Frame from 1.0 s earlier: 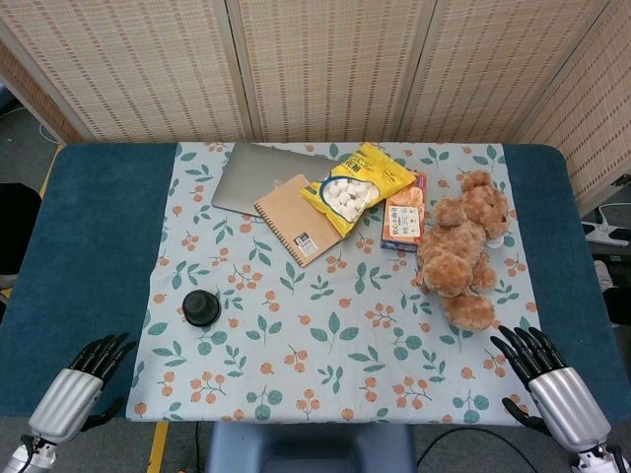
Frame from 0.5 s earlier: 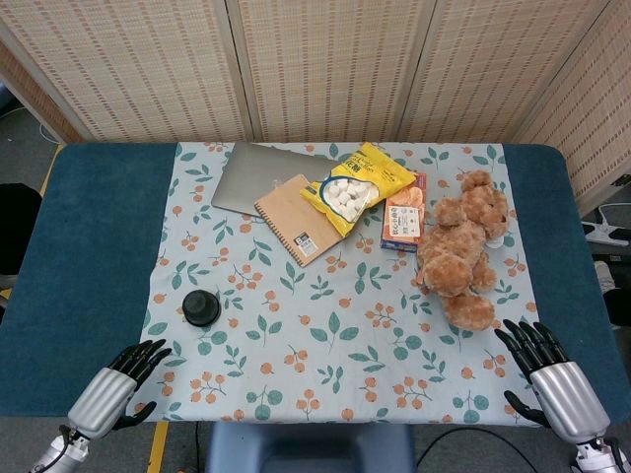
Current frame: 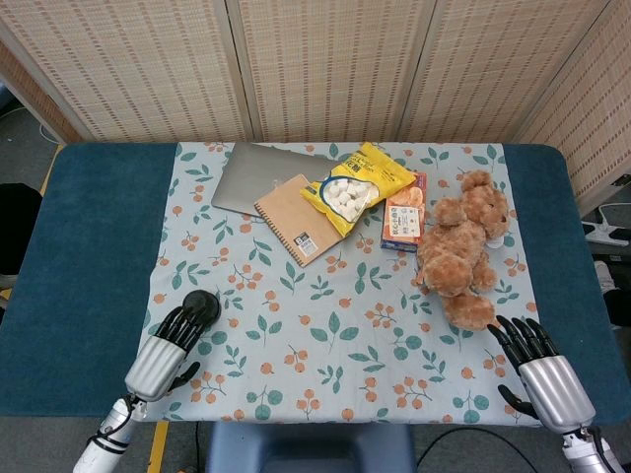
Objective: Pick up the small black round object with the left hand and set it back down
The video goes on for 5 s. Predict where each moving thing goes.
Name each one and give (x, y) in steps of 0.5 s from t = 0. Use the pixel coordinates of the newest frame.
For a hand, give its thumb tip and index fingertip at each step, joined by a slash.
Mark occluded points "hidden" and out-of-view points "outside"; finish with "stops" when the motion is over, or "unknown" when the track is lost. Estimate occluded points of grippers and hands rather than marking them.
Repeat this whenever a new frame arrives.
black round dice cup cover: (200, 307) (200, 307) (200, 307) (200, 307) (195, 301) (190, 282) (170, 245) (165, 253) (166, 270) (197, 298) (201, 307)
black round base with dice: (202, 309) (202, 309) (202, 309) (202, 309) (197, 303) (200, 285) (168, 240) (175, 256) (153, 258) hidden (202, 310)
left robot hand: (198, 364)/(212, 310) (215, 348)/(232, 305) (212, 336)/(227, 295) (209, 326)/(219, 284) (202, 319)/(208, 287) (188, 302)/(195, 264) (187, 252)/(174, 231) (160, 273)/(166, 235) (178, 288)/(185, 260) (207, 310)/(218, 283) (207, 319)/(222, 282)
right robot hand: (499, 385)/(488, 325) (500, 381)/(490, 320) (498, 382)/(487, 322) (496, 383)/(484, 323) (495, 383)/(482, 323) (495, 383)/(482, 323) (492, 384)/(479, 325) (492, 385)/(478, 326) (490, 388)/(475, 329) stops

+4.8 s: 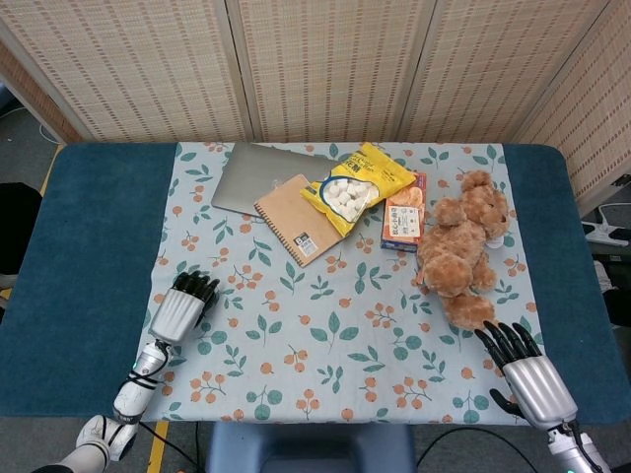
black round dice cup cover: (200, 305) (202, 308) (203, 310) (203, 310) (203, 310) (203, 310) (203, 310) (196, 297) (179, 292) (160, 295) (159, 296)
left robot hand: (205, 316)/(219, 281) (211, 324)/(226, 283) (219, 334)/(234, 289) (210, 337)/(226, 288) (205, 335)/(219, 286) (196, 331)/(212, 293) (195, 332)/(208, 297) (190, 319)/(200, 284) (175, 311)/(184, 277) (157, 314)/(167, 273) (155, 315)/(167, 265)
right robot hand: (490, 389)/(474, 330) (489, 390)/(474, 331) (489, 391)/(474, 332) (489, 393)/(472, 334) (489, 395)/(472, 336) (491, 396)/(474, 336) (489, 396)/(473, 336) (488, 397)/(472, 337) (488, 398)/(470, 339) stops

